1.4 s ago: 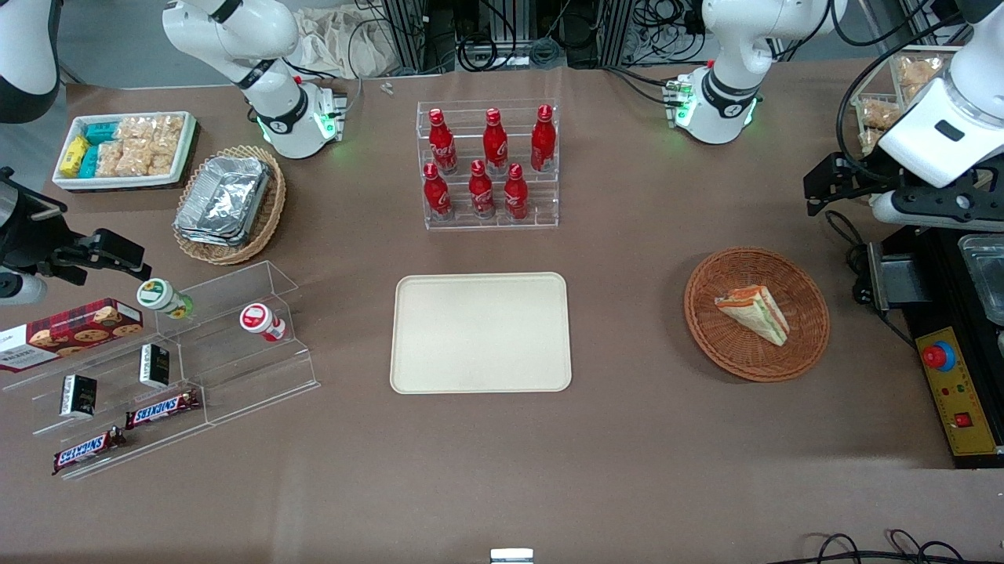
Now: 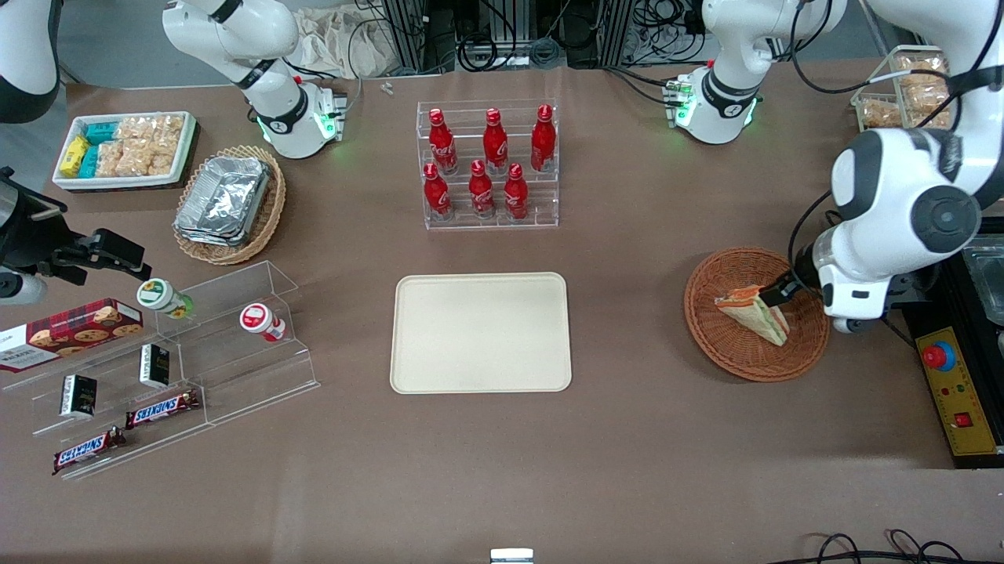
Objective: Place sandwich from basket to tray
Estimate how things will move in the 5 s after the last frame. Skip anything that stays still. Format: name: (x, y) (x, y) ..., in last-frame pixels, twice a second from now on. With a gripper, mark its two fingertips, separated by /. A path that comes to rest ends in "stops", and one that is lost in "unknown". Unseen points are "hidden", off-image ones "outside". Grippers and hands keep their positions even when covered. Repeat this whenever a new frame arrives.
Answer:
triangular sandwich: (755, 313) (755, 313) (756, 313) (759, 304) (699, 276) (574, 286) (563, 300) (552, 314) (544, 324) stops
gripper: (768, 294)/(803, 263) (749, 313)/(774, 281) (742, 323)/(759, 297) (761, 305)/(770, 292) (682, 261)/(691, 255) (556, 266)/(566, 266) (536, 304)/(545, 304) (537, 315)/(551, 315) (533, 322)/(576, 322) (595, 306)/(649, 302) (686, 281)/(746, 283)

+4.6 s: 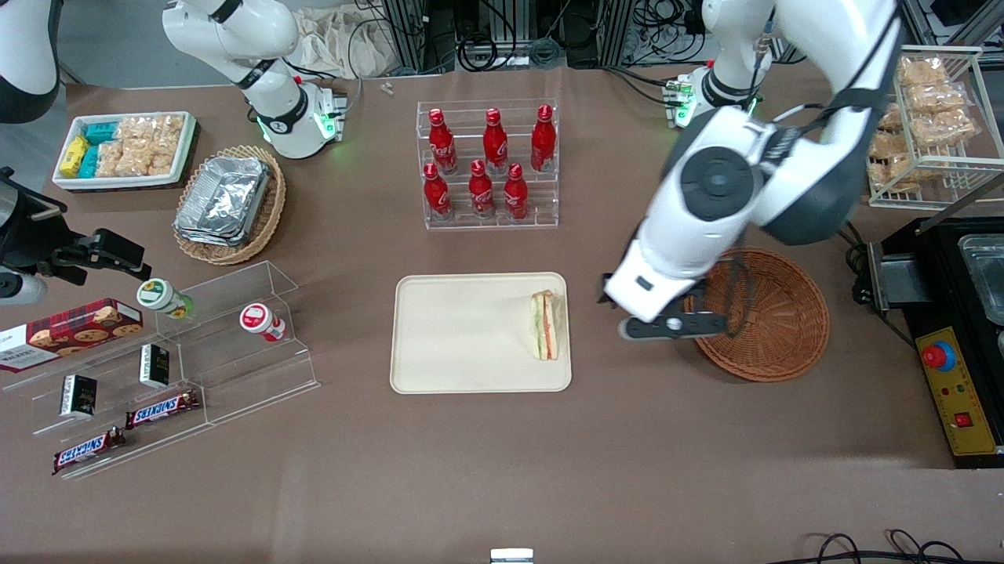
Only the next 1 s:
gripper: (610, 306)/(665, 302) (702, 275)/(762, 276) (820, 225)/(885, 227)

